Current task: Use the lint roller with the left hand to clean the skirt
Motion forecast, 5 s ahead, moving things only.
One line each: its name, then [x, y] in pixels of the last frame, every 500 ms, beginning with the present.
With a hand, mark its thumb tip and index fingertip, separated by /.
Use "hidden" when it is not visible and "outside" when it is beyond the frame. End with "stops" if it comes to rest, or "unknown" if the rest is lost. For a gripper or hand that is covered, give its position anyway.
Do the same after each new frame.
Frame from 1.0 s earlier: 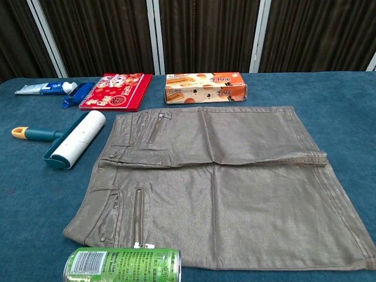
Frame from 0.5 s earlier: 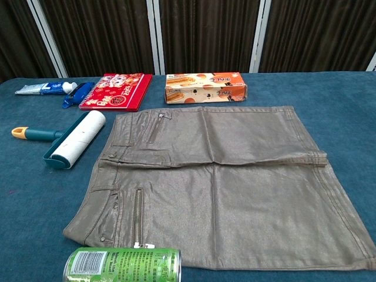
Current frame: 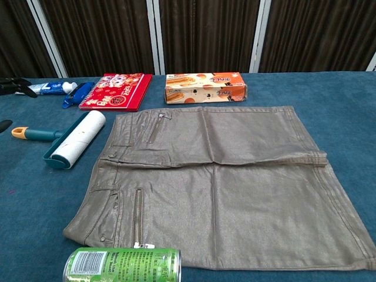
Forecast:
teal lint roller with white roll: [67, 139] [67, 139] [67, 139] [66, 137] [74, 110] [123, 104] [181, 132] [213, 167] [194, 163] [148, 148] [151, 150]
five-fingered robot hand: [11, 122]/[36, 96] [34, 135]/[53, 115] [50, 138]/[65, 121] [50, 138]/[60, 129] [53, 116]/[63, 105] [98, 99]/[113, 90] [155, 116]/[171, 110] [188, 145]/[204, 140] [168, 143]/[183, 139] [123, 134]/[138, 129] [127, 134]/[142, 129]

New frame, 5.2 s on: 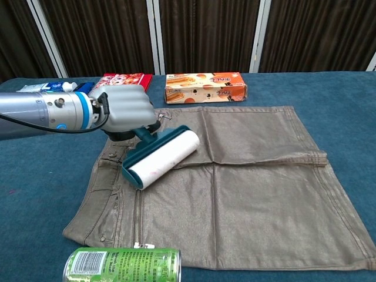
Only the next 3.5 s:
teal lint roller with white roll: [157, 153] [203, 174] [211, 182] [171, 163] [121, 142] [93, 140] [57, 142] [46, 151]
five-fingered robot hand: [135, 135]/[149, 130] [179, 150]/[195, 147] [188, 158]/[204, 156] [146, 144]/[162, 141] [97, 129]/[113, 125] [69, 129]/[84, 125] [34, 135]/[51, 129] outside

